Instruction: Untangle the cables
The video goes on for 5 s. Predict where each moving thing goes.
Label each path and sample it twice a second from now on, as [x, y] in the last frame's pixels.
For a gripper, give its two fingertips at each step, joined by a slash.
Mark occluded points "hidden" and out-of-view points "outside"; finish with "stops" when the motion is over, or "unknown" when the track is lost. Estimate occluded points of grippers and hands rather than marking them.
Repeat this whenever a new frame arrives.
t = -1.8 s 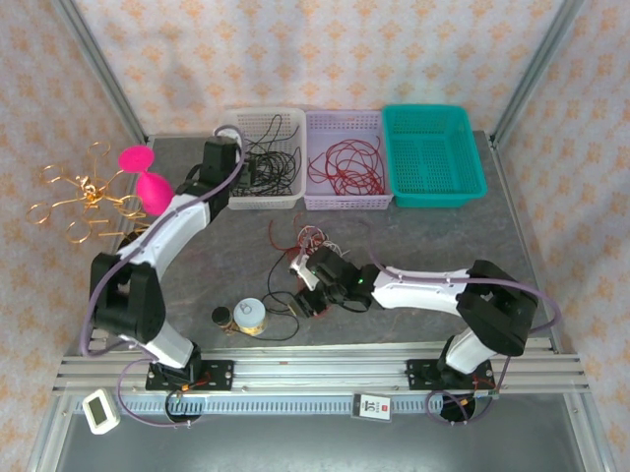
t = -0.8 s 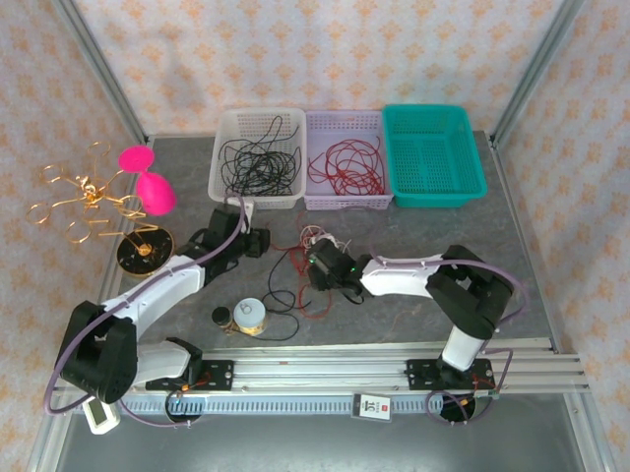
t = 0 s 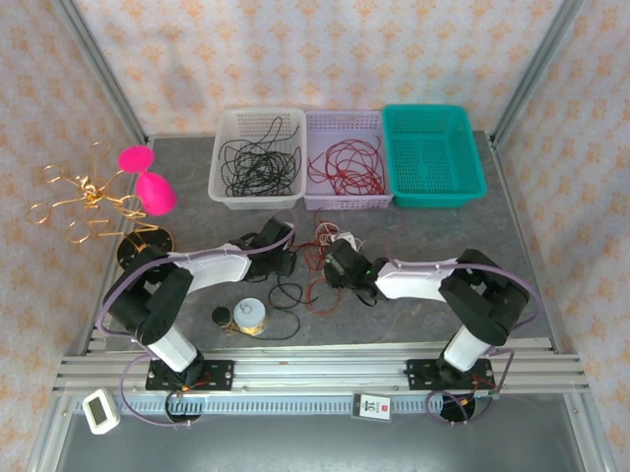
black cable: [292, 278] [292, 278] [305, 238] [302, 210] [289, 189] [275, 169] [269, 160] stops
black cable: [276, 314] [276, 314] [274, 316] [274, 317] [274, 317] [274, 317] [274, 317] [274, 317] [274, 311] [274, 283] [294, 234]
red cable: [320, 277] [322, 277] [342, 277] [349, 277] stops
red cable: [309, 246] [311, 246] [322, 247] stops
red cable: [322, 250] [324, 250] [339, 248] [345, 248] stops
white cable: [338, 243] [339, 243] [347, 242] [351, 242] stops
robot's left gripper: [276, 257]/[289, 260] [284, 257]/[290, 259] [292, 228]/[293, 228] [298, 190]/[299, 190] [273, 150]/[273, 150] [237, 140]/[238, 140] [229, 151]/[249, 150] [224, 195]/[243, 195] [223, 194]/[242, 193] [222, 188]/[241, 188] [250, 194]/[267, 201]
robot's right gripper: [332, 269]/[343, 267] [333, 268]/[345, 265] [348, 265]/[360, 263] [355, 241]/[377, 239] [352, 231]/[375, 227] [348, 244]/[364, 243] [309, 277]/[323, 272] [292, 320]/[304, 311] [294, 322]/[297, 320] [288, 283]/[288, 283] [316, 222]/[316, 222]

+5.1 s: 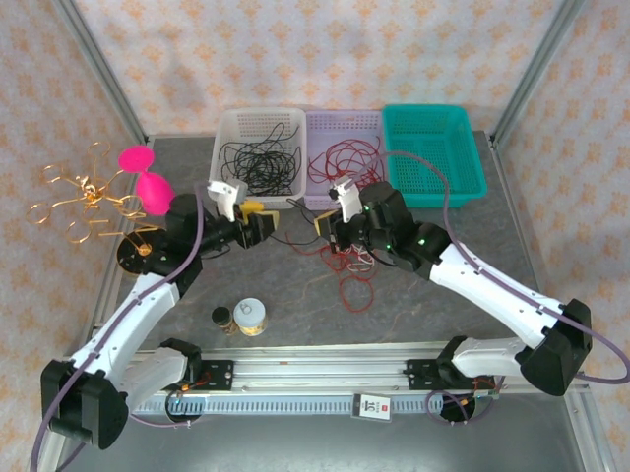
black cable: [298, 223] [285, 231] [285, 226] [291, 198] [269, 148] [271, 140] [267, 160] [264, 163] stops
red cable: [349, 277] [349, 277] [349, 277] [349, 277] [349, 277] [349, 277] [349, 277] [349, 277] [349, 277] [334, 256] [327, 230]
red cable: [346, 250] [346, 250] [346, 250] [346, 250] [346, 250] [346, 250] [346, 250] [346, 250] [346, 250] [340, 257] [329, 252]
white cable: [352, 243] [352, 243] [352, 243] [352, 243] [352, 243] [352, 243] [352, 243] [352, 243] [352, 243] [340, 254] [326, 257]
robot's left gripper: [262, 205]/[277, 213] [283, 199]/[293, 207] [288, 191]/[289, 191] [271, 179]/[271, 179] [249, 110]/[250, 110] [248, 118]/[249, 118] [246, 146]/[255, 144] [230, 144]/[247, 141] [227, 187]/[246, 185] [255, 204]/[270, 208] [289, 202]/[300, 214]
robot's right gripper: [317, 222]/[317, 222] [308, 228]/[308, 228] [305, 229]/[305, 229] [313, 207]/[324, 201] [316, 199]/[332, 193] [354, 232]/[372, 230] [341, 267]/[357, 265] [333, 274]/[348, 271] [332, 278]/[338, 276] [329, 248]/[329, 248] [327, 197]/[327, 197]

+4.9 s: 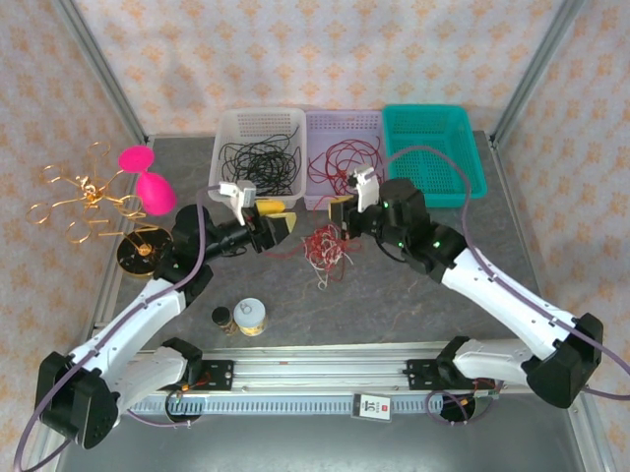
red cable: [328, 231] [324, 228] [317, 222] [313, 204] [312, 190] [315, 183] [316, 181] [312, 173] [305, 133] [268, 101] [294, 127]
red cable: [317, 248] [323, 246] [319, 244] [310, 240] [304, 238] [302, 242] [301, 246] [307, 255] [313, 261] [316, 262] [319, 263]
red cable: [329, 252] [328, 254] [324, 251] [318, 248] [314, 249] [312, 254] [313, 257] [313, 262] [314, 264] [316, 265] [319, 265]
white cable: [326, 257] [328, 258] [325, 257] [321, 259] [318, 263] [318, 268] [318, 270] [321, 273] stops
robot's left gripper: [283, 204]/[294, 215] [312, 193]/[320, 210] [313, 184]/[314, 184] [316, 162]/[316, 163] [307, 138]/[308, 139] [309, 132]/[310, 132] [313, 136]/[313, 137] [298, 121]/[298, 122] [271, 71]/[272, 71] outside [263, 57]/[264, 58]
robot's right gripper: [329, 204]/[330, 204] [319, 205]/[320, 205] [326, 208]/[338, 201] [334, 205]/[345, 204] [350, 229]/[359, 230] [344, 232]/[359, 223] [287, 204]/[300, 191] [300, 232]/[306, 228] [316, 251]/[320, 250] [320, 255]/[326, 254] [316, 217]/[336, 209]

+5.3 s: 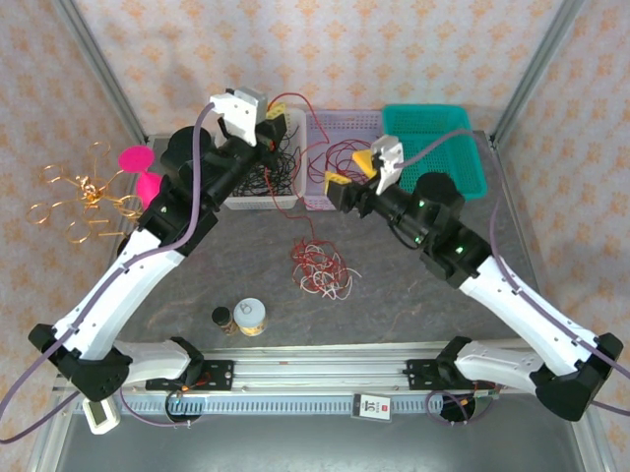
red cable: [298, 159] [311, 120] [324, 80] [329, 79] [331, 100] [340, 144] [339, 151] [342, 155] [346, 157] stops
robot's left gripper: [282, 105]/[283, 105] [289, 129]/[290, 130] [269, 154]/[295, 173] [268, 191]/[290, 206] [271, 198]/[291, 209] [274, 203]/[294, 214] [276, 204]/[296, 215] [278, 203]/[298, 214] [278, 203]/[298, 214] [281, 224]/[299, 232] [276, 237]/[294, 242]
robot's right gripper: [327, 174]/[353, 157] [297, 117]/[301, 113] outside [380, 11]/[382, 11] [364, 68]/[365, 68] [363, 130]/[363, 131] [344, 159]/[345, 159] [341, 157]/[356, 157] [351, 148]/[369, 148] [329, 231]/[343, 228] [333, 264]/[345, 262]

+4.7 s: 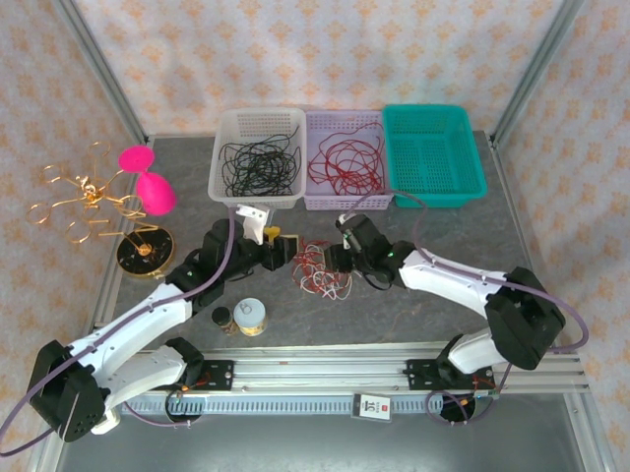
red cable: [319, 263] [319, 263] [320, 261] [322, 256] [324, 251] [323, 238] [315, 218] [309, 204] [306, 189] [296, 166] [279, 158]
red cable: [319, 265] [319, 265] [319, 265] [320, 265] [321, 265] [322, 262] [318, 251] [314, 247] [322, 261] [336, 270] [341, 273]
white cable: [326, 272] [326, 272] [326, 272] [327, 272] [328, 272] [328, 271] [326, 267] [324, 267] [324, 259] stops
robot's left gripper: [279, 230]/[297, 237] [276, 236]/[293, 242] [277, 236]/[294, 241] [309, 205]/[324, 219] [328, 211]/[337, 231] [330, 202]/[330, 202] [304, 171]/[304, 171] [302, 165]/[303, 165] [290, 130]/[290, 131] [268, 77]/[268, 77] [250, 42]/[251, 43]
robot's right gripper: [329, 255]/[343, 252] [333, 268]/[345, 267] [346, 264]/[346, 264] [342, 211]/[342, 211] [340, 218]/[340, 218] [354, 205]/[355, 204] [345, 225]/[378, 207] [294, 223]/[304, 210] [322, 259]/[322, 258] [344, 265]/[344, 265] [339, 256]/[358, 249]

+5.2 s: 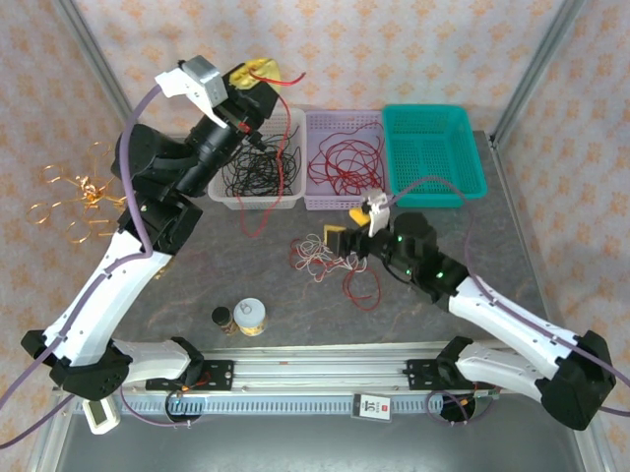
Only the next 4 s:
red cable: [273, 154] [286, 140] [291, 114] [319, 137] [333, 157] [335, 164] stops
robot's left gripper: [271, 61]/[271, 61] [289, 87]/[290, 88] [269, 88]/[281, 93] [252, 168]/[273, 178] [244, 193]/[264, 199] [252, 200]/[271, 206] [259, 205]/[278, 210] [264, 211]/[284, 216] [269, 233]/[286, 238]
robot's right gripper: [327, 228]/[350, 214] [281, 173]/[298, 142] [276, 156]/[276, 155] [324, 65]/[324, 64] [316, 138]/[317, 138] [328, 156]/[328, 156] [328, 157]/[342, 157] [353, 153]/[373, 154] [359, 266]/[373, 266]

